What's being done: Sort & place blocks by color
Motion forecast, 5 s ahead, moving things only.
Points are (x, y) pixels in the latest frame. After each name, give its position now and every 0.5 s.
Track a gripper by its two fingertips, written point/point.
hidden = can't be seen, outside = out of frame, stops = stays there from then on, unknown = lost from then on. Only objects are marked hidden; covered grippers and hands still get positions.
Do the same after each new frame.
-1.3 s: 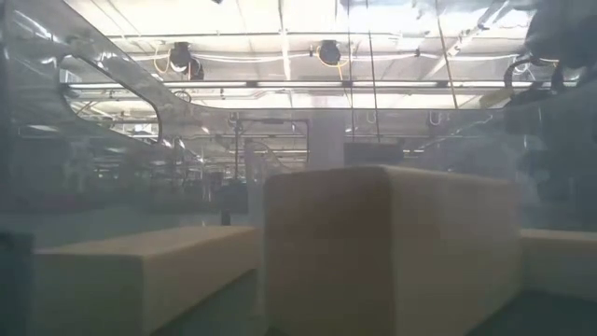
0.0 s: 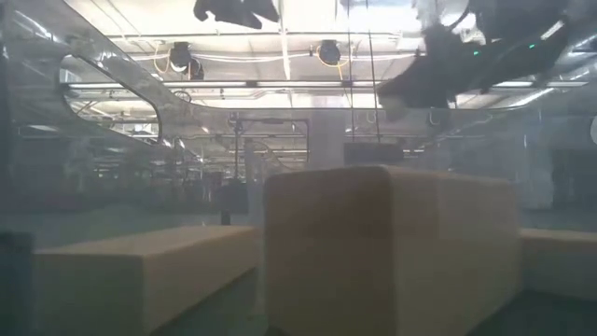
robot's left gripper: (263, 27)/(278, 20) (241, 53)/(255, 47) (234, 71)/(245, 66) (234, 72)/(246, 65) (226, 81)/(238, 76) (196, 70)/(207, 66) (143, 62)/(155, 57) (173, 100)/(182, 91) (164, 140)/(173, 129) (161, 146)/(171, 135) (161, 138)/(170, 128)
robot's right gripper: (379, 96)/(380, 99) (340, 108)/(342, 110) (321, 129)/(323, 131) (319, 130)/(325, 135) (324, 101)/(335, 113) (356, 87)/(366, 97) (393, 119)/(402, 123) (402, 125)/(412, 131) (419, 139)/(429, 147) (419, 139)/(429, 148) (420, 130)/(429, 140)

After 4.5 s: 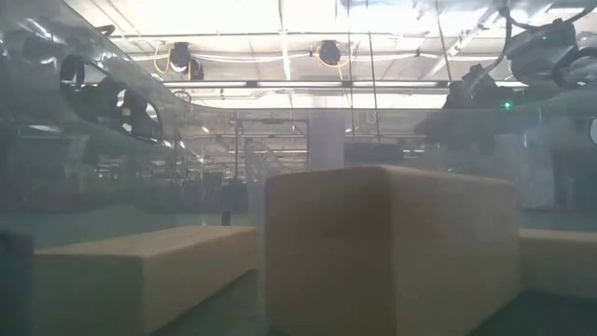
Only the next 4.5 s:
robot's left gripper: (161, 146)/(171, 135) (161, 138)/(170, 128) (148, 113)/(157, 101) (117, 104)/(128, 93) (94, 90)/(105, 78) stops
robot's right gripper: (419, 139)/(429, 148) (420, 130)/(429, 140) (434, 76)/(440, 91) (462, 53)/(470, 68) (491, 36)/(501, 51) stops

